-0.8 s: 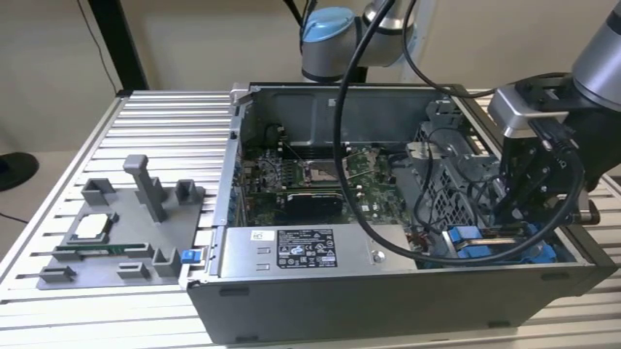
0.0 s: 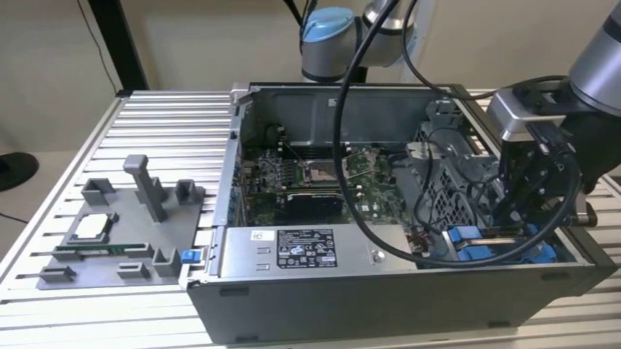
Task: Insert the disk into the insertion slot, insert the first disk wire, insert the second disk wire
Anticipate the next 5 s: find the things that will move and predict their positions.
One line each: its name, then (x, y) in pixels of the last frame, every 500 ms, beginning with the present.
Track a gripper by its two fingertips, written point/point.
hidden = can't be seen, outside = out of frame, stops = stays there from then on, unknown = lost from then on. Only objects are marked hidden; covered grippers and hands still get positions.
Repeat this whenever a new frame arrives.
gripper: (502, 219)/(502, 219) (502, 220)/(502, 220) (501, 221)/(501, 221) (501, 222)/(501, 222) (501, 222)/(501, 222) (501, 222)/(501, 222) (499, 225)/(499, 225) (498, 227)/(498, 227) (490, 189)/(522, 249) (499, 177)/(533, 237) (507, 163)/(544, 224)

